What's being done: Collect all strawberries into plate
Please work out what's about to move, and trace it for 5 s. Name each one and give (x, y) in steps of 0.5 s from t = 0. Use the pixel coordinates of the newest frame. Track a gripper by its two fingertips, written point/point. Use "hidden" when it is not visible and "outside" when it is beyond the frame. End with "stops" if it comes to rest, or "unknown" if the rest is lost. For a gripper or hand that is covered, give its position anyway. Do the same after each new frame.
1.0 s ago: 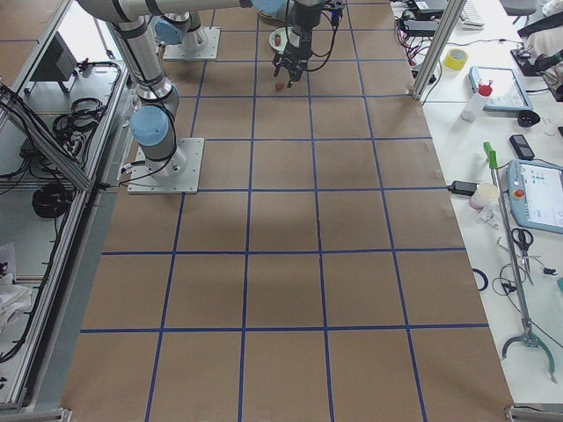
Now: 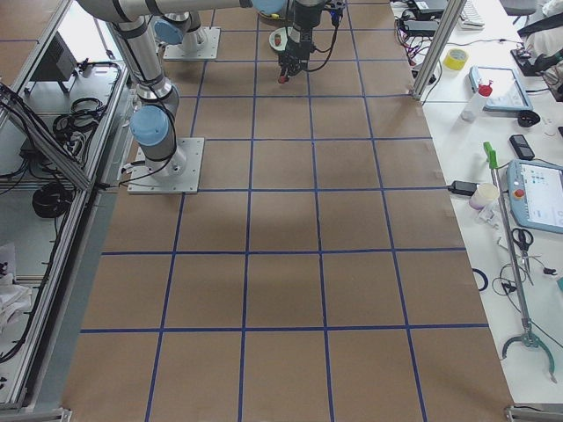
red strawberry: (281, 79) (285, 69) hidden hidden hidden hidden hidden hidden hidden (290, 47) (290, 47)
robot's left gripper: (280, 77)/(284, 81) (285, 62)/(288, 67) (282, 39)/(282, 44) (279, 24)/(277, 28) (281, 25)/(278, 28) (287, 28)/(284, 31) (296, 33)/(292, 36) (297, 32)/(291, 38) (301, 23)/(294, 34) outside/(305, 12) outside

